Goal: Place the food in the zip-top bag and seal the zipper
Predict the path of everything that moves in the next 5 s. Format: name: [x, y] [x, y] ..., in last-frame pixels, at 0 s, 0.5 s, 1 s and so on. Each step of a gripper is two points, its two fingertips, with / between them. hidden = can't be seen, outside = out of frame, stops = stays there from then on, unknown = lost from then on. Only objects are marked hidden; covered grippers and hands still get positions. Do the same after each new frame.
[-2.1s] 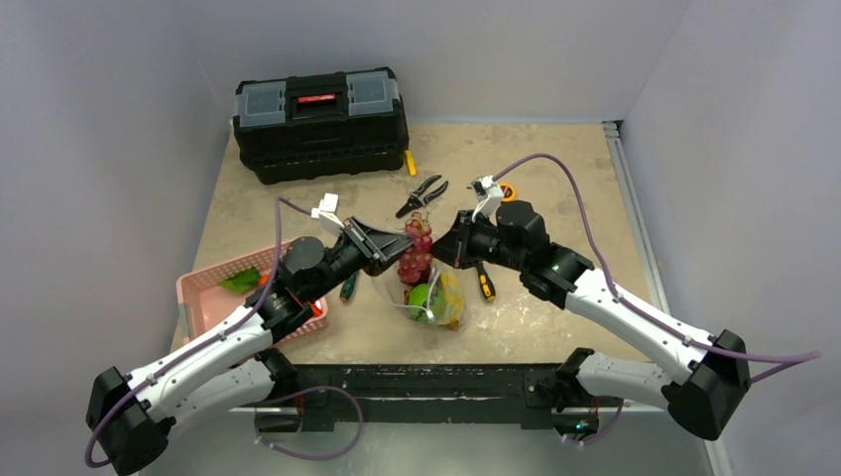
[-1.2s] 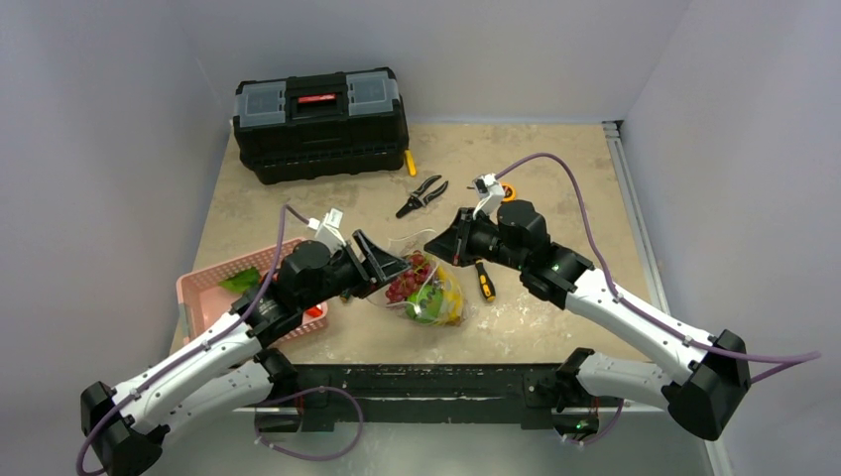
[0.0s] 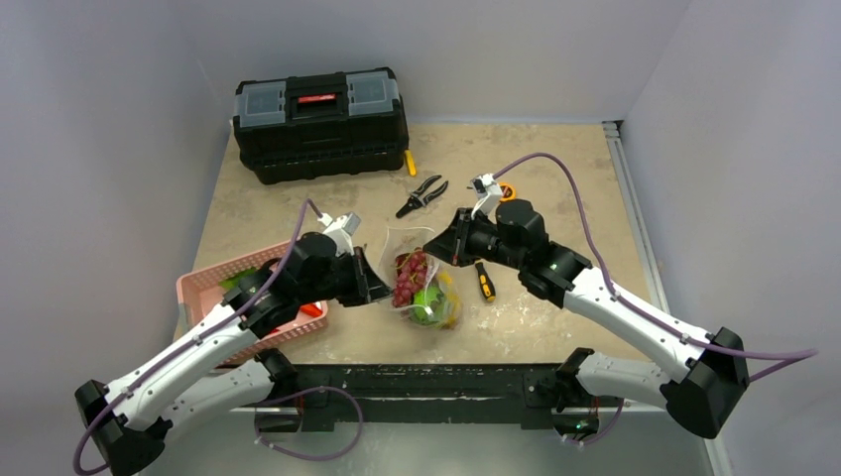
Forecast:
robot's left gripper: [391, 291]/[392, 291] [396, 291]/[397, 291] [341, 271]/[368, 268] [252, 290]/[293, 278] [246, 312]/[275, 280] [232, 353]/[242, 315] [241, 357]/[243, 322] [243, 355]/[240, 322] [243, 354]/[241, 331] [242, 349]/[242, 341] [234, 321]/[233, 312]

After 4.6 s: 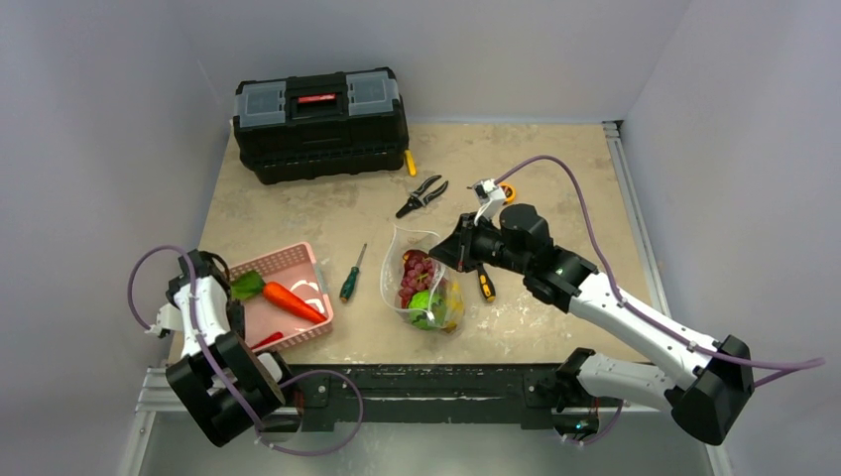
red chili pepper: [258, 343] [259, 325] [257, 321] [254, 314] [254, 290] [308, 229] [386, 252] [408, 274] stops
robot's left gripper: [241, 341]/[240, 334] [234, 327]/[233, 307] [251, 333]/[249, 309] [246, 323]/[245, 315] [240, 294]/[241, 285] [308, 221]/[310, 218] [398, 252]/[399, 253] [411, 270]/[413, 267] [407, 262]/[410, 256] [393, 268]/[406, 258] [375, 282]/[392, 279]

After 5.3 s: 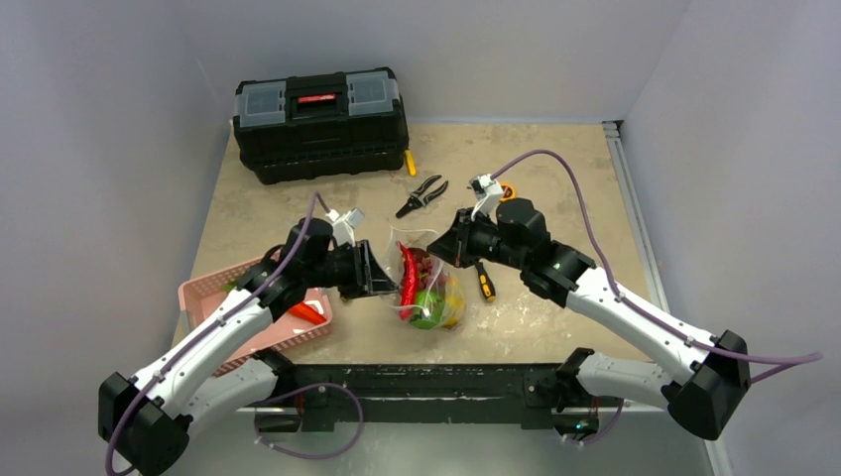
clear zip-top bag: [423, 281] [400, 275] [401, 277] [401, 275] [402, 274] [405, 274] [404, 280] [403, 281] [405, 284] [404, 287] [402, 296]
bunch of red grapes: [418, 276] [401, 275] [398, 280] [398, 280] [399, 278] [401, 276] [400, 282] hidden hidden hidden hidden
green striped toy melon: [426, 309] [409, 312] [411, 314] [411, 311] [415, 307] [419, 302] [417, 311] [417, 317] [419, 318] [420, 310] [423, 312]
robot's left gripper: [390, 290]/[397, 288] [388, 279]/[389, 279] [390, 276]/[391, 276] [393, 273]/[393, 272] [391, 273]/[391, 272] [372, 269]/[382, 270] [382, 250]/[388, 288] [431, 281]/[415, 319] [427, 291]/[422, 305] [419, 289]/[419, 290] [427, 291]/[427, 293]
robot's right gripper: [428, 247]/[430, 247] [407, 247]/[408, 246] [410, 262]/[425, 249] [413, 316]/[427, 281] [408, 306]/[416, 294] [424, 283]/[425, 280] [420, 296]/[421, 293] [418, 302]/[419, 299] [419, 303]/[420, 300] [421, 299]/[430, 283] [425, 301]/[432, 288]

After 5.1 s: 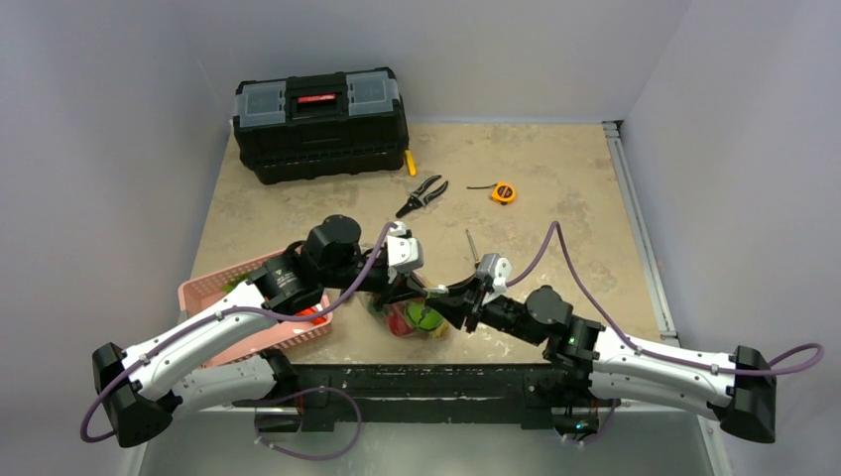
robot's left gripper: [427, 292]/[427, 293] [432, 277]/[431, 310] [448, 280]/[445, 306] [445, 293]/[445, 297] [443, 286]/[443, 289] [437, 279]/[437, 282] [435, 283]/[434, 286] stops
robot's right gripper: [426, 299]/[429, 292] [427, 301]/[428, 299] [426, 300]/[427, 299] [427, 300]/[428, 299] [426, 297]/[426, 295] [436, 284]/[437, 283] [423, 301]/[429, 289] [416, 295]/[416, 294] stops

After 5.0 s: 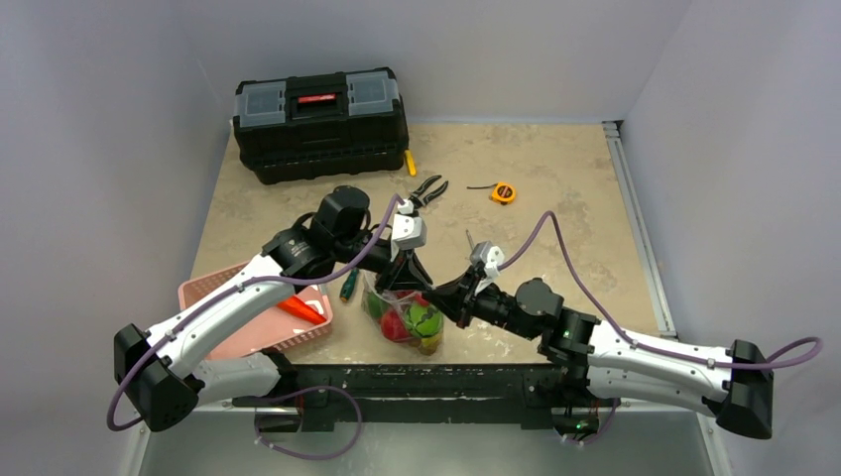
robot's left gripper: [431, 285]/[431, 287] [426, 285]/[426, 287] [419, 286]/[419, 288] [418, 286]/[418, 287] [417, 284]/[417, 294] [418, 288]/[418, 291] [415, 282]/[416, 285] [408, 287]/[409, 290] stops
robot's right gripper: [422, 293]/[423, 292] [427, 290]/[428, 289] [428, 291]/[429, 290] [418, 296]/[423, 288] [418, 291]/[419, 290] [420, 289]/[421, 288] [444, 270]/[445, 269] [463, 257]/[464, 256] [406, 294]/[419, 265] [411, 295]/[419, 270] [409, 291]/[412, 276]

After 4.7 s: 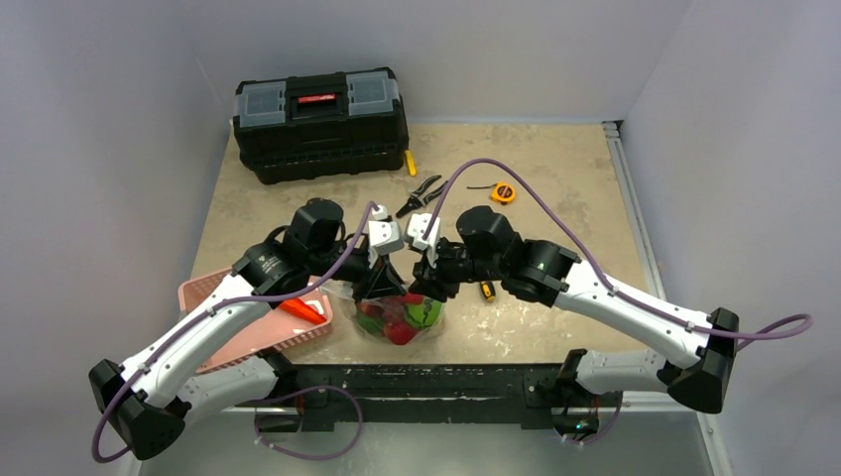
clear zip-top bag: [393, 312] [393, 312] [393, 312] [419, 301] [426, 294] [429, 290] [426, 289] [422, 282] [417, 268] [412, 255] [414, 254]
bunch of red grapes: [392, 313] [392, 313] [392, 310] [417, 304] [430, 296] [434, 291] [429, 291] [418, 282] [407, 267] [396, 252] [397, 251]
red chili pepper: [398, 300] [397, 301] [397, 296] [412, 286] [418, 281] [420, 278] [414, 277] [408, 267] [404, 250] [400, 233] [399, 231]
green striped toy melon: [423, 312] [422, 312] [421, 308] [446, 288] [453, 275] [455, 270] [451, 270] [445, 263] [440, 250] [435, 236] [436, 235]
robot's left gripper: [406, 289]/[406, 291] [405, 290]/[405, 293] [405, 285]/[406, 287] [406, 278]/[406, 280] [386, 293]/[386, 295] [369, 304]/[370, 307] [351, 295]/[358, 312] [321, 267]/[337, 287] [320, 268]/[337, 288] [304, 269]/[332, 302] [287, 266]/[323, 296]
robot's right gripper: [409, 289]/[413, 276] [409, 291]/[412, 276] [414, 281]/[415, 279] [445, 252]/[447, 251] [459, 237]/[460, 236] [459, 236]/[460, 235] [449, 237]/[450, 236] [442, 239]/[444, 238] [431, 220]/[432, 220] [430, 207]/[432, 207] [420, 207]/[442, 202]

